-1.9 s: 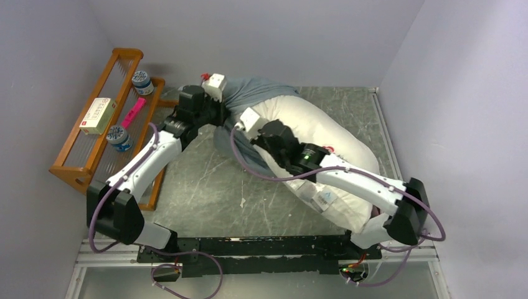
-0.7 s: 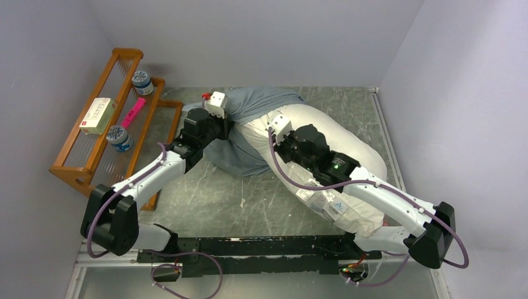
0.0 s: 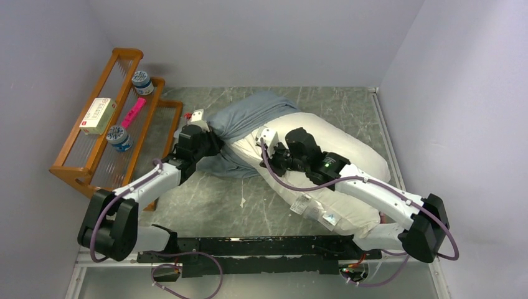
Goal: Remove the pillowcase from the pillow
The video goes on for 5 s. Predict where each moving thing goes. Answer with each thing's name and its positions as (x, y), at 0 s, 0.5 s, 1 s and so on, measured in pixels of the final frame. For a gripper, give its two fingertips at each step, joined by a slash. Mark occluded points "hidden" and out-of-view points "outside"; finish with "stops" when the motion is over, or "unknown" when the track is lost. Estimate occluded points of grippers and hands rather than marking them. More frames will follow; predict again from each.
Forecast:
white pillow: (308, 164) (298, 171) (295, 173) (295, 173) (293, 178) (291, 185) stops
blue-grey pillowcase: (238, 132) (232, 130) (231, 129) (233, 128) (232, 129) (227, 132) (225, 134) (226, 134) stops
robot's left gripper: (221, 141)/(222, 141) (208, 152)/(210, 151) (199, 154)/(208, 150) (186, 135)/(203, 131) (202, 116)/(221, 119) (225, 111)/(243, 119) (242, 115)/(258, 126) (244, 120)/(248, 122) (242, 110)/(242, 110) (236, 108)/(236, 108) (238, 113)/(238, 113)
robot's right gripper: (261, 165)/(261, 165) (255, 162)/(260, 153) (278, 123)/(296, 116) (277, 117)/(297, 113) (270, 131)/(285, 126) (263, 141)/(268, 137) (260, 145)/(260, 145) (260, 145)/(260, 145) (268, 145)/(269, 144) (274, 145)/(274, 145) (270, 145)/(274, 142)

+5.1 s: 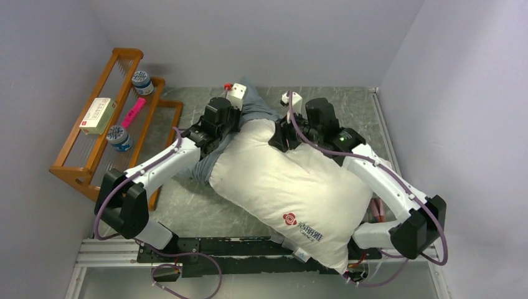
blue-grey pillowcase: (230, 131) (230, 132) (230, 132) (229, 133) (225, 131) (219, 130) (217, 137) (215, 142) (216, 144) (221, 142) (224, 140)
robot's left gripper: (239, 115)/(239, 115) (240, 115)/(240, 115) (239, 115)/(239, 115) (239, 116)/(239, 116) (235, 103)/(235, 103) (232, 105)/(233, 105) (229, 91)/(244, 99) (248, 100)/(262, 112) (245, 97)/(245, 97) (226, 89)/(226, 89) (204, 90)/(214, 92)
robot's right gripper: (269, 142)/(277, 135) (263, 126)/(279, 120) (256, 128)/(272, 125) (260, 138)/(264, 135) (265, 132)/(265, 132) (265, 133)/(265, 133) (261, 140)/(261, 139) (260, 141)/(260, 141) (263, 142)/(264, 142) (269, 140)/(270, 140) (272, 141)/(272, 140)

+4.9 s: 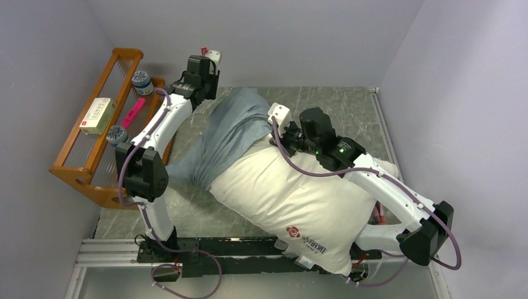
robot's left gripper: (207, 90)/(214, 91) (218, 78)/(235, 89) (252, 99)/(262, 116) (257, 111)/(258, 112) (256, 107)/(256, 107) (239, 99)/(239, 99) (197, 91)/(197, 91) (224, 79)/(240, 89) (244, 112)/(256, 132) (257, 128)/(270, 152) (244, 110)/(265, 126)

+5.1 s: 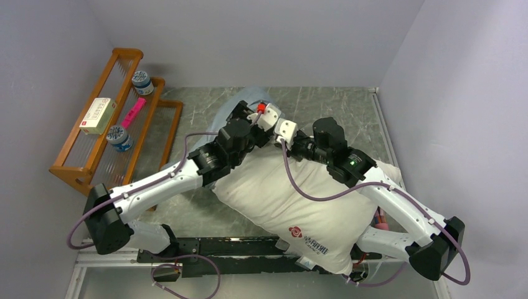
white pillow: (295, 195) (294, 190) (292, 185) (288, 181) stops
blue-grey pillowcase: (229, 140) (225, 135) (215, 136) (208, 137) (207, 138) (207, 138) (206, 140) (207, 142) (206, 141) (204, 142) (202, 144)
robot's left gripper: (245, 107)/(265, 122) (250, 104)/(260, 112) (235, 105)/(235, 105) (225, 107)/(225, 107) (225, 109)/(225, 109) (225, 111)/(225, 111) (222, 108)/(230, 112) (237, 99)/(250, 112) (239, 102)/(239, 102) (227, 99)/(227, 99) (225, 101)/(225, 101)
robot's right gripper: (276, 144)/(276, 143) (277, 139)/(278, 138) (279, 148)/(280, 143) (275, 143)/(280, 135) (262, 123)/(278, 115) (256, 140)/(263, 136) (258, 141)/(258, 140) (256, 142)/(257, 141) (260, 142)/(261, 142) (263, 139)/(264, 139) (266, 136)/(266, 136)

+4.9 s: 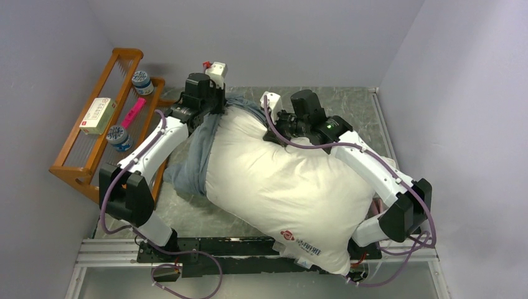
white pillow: (287, 183) (288, 182) (291, 174) (291, 175) (291, 175) (292, 174) (295, 171) (298, 168) (301, 167) (310, 163) (331, 155)
blue-grey pillowcase: (202, 144) (200, 145) (194, 159) (194, 160) (194, 161) (198, 162) (200, 163) (203, 163) (207, 163) (213, 161) (222, 156)
robot's left gripper: (224, 101)/(224, 101) (222, 104)/(222, 104) (209, 113)/(209, 113) (202, 103)/(216, 105) (186, 116)/(205, 118) (175, 143)/(196, 144) (175, 147)/(196, 148) (176, 148)/(197, 148) (180, 151)/(199, 152) (186, 153)/(198, 153) (190, 154)/(199, 155)
robot's right gripper: (265, 137)/(265, 137) (270, 136)/(271, 135) (284, 129)/(284, 129) (278, 133)/(289, 122) (255, 148)/(269, 123) (230, 183)/(234, 154) (242, 176)/(246, 152) (251, 155)/(251, 155) (254, 150)/(254, 149) (267, 133)/(268, 133) (301, 111)/(302, 111)

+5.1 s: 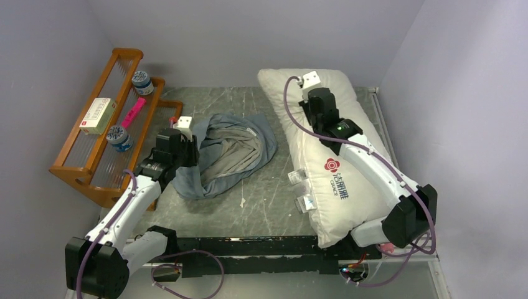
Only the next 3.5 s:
white pillow: (337, 153) (334, 151) (331, 151) (325, 152) stops
robot's left gripper: (192, 154)/(199, 154) (200, 154)/(203, 154) (212, 156)/(212, 156) (230, 167)/(230, 167) (234, 172)/(240, 174) (198, 146)/(218, 152) (157, 149)/(184, 152) (150, 156)/(177, 159)
robot's right gripper: (316, 108)/(316, 107) (312, 104)/(313, 104) (298, 96)/(310, 94) (325, 96)/(354, 95) (351, 132)/(381, 137) (367, 142)/(398, 149) (367, 152)/(396, 158) (372, 157)/(400, 165)

